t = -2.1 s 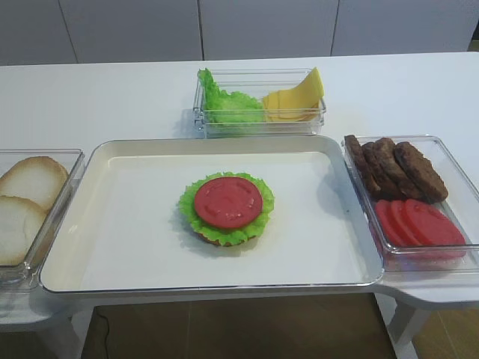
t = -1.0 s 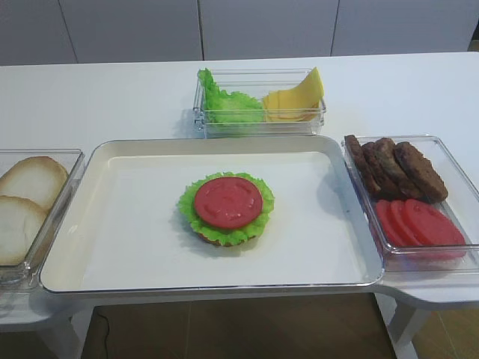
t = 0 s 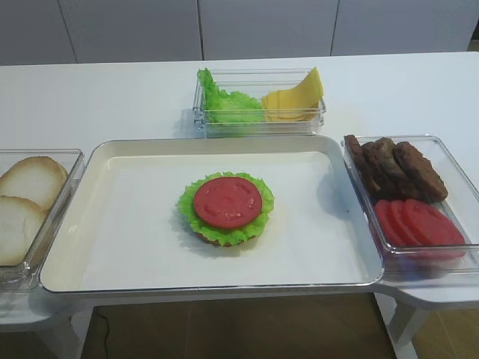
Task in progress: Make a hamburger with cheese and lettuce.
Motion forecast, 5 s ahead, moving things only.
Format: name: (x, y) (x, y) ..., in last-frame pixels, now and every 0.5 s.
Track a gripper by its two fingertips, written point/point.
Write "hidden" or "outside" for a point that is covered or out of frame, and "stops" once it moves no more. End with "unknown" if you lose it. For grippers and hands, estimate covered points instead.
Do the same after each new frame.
brown meat patty: (362, 165) (362, 165) (362, 165) (362, 165) (363, 165) (363, 160) (363, 144) (370, 101) (313, 120) (276, 142) (248, 161)
robot's right gripper: outside (446, 29)/outside (338, 97)/(372, 92) (334, 141)/(366, 133) (339, 155)/(363, 147) (347, 157)/(357, 153) (352, 137)/(363, 134) (372, 81)/(385, 79) (306, 100)/(318, 94) (237, 132)/(247, 124) (232, 151)/(241, 144)

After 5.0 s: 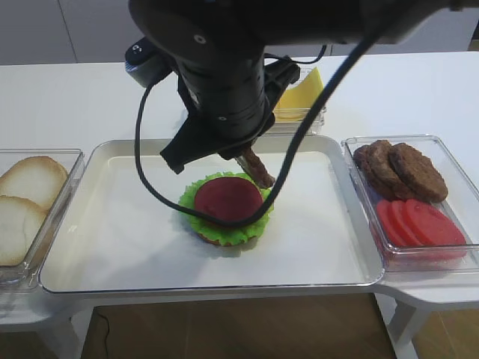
brown meat patty: (249, 160) (247, 169) (246, 170) (239, 183) (233, 195) (230, 200) stops
robot's right gripper: (232, 151)/(241, 144) (232, 163)/(240, 156) (229, 164)/(238, 157) (213, 184)/(239, 163) (188, 203)/(228, 177) (258, 124)/(299, 110) (413, 97)/(463, 91) (476, 158)/outside outside outside outside

